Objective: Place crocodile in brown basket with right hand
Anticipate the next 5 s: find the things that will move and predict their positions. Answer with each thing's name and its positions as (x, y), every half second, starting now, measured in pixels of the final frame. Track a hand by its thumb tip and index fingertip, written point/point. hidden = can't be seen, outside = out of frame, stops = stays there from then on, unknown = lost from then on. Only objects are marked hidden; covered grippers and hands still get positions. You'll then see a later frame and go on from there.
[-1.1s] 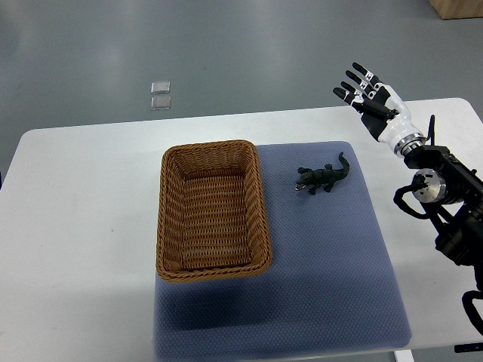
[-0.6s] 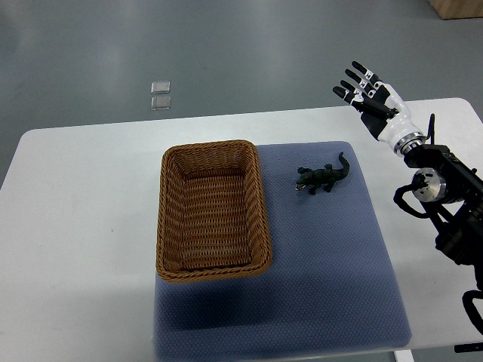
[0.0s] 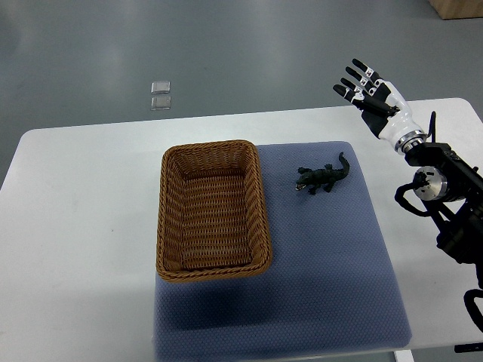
white and black five-fingered robot hand: (355, 100)/(335, 87) (355, 96)/(334, 82) (344, 113)/(325, 87) (333, 130)/(316, 91) (322, 147)/(306, 95) (329, 188)/(294, 149) (333, 187)/(293, 152) (328, 194)/(286, 165) (333, 193)/(291, 169) (338, 192)/(296, 173) (337, 191)/(297, 175)

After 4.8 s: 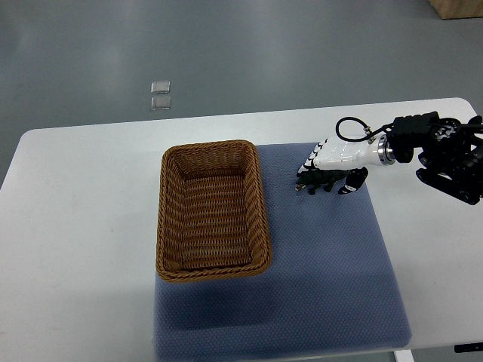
dark green toy crocodile: (324, 176) (324, 176) (324, 177) (323, 174) (321, 172) (308, 156) (285, 131) (216, 163) (211, 193) (209, 205) (208, 204)
white and black five-fingered robot hand: (339, 192)/(297, 174) (336, 190)/(297, 176) (338, 188)/(298, 177) (336, 186)/(297, 175) (334, 184)/(296, 172) (319, 169)/(282, 155) (294, 145)/(259, 128) (235, 171)/(188, 159) (236, 186)/(183, 170) (245, 170)/(197, 136) (283, 116)/(268, 70)

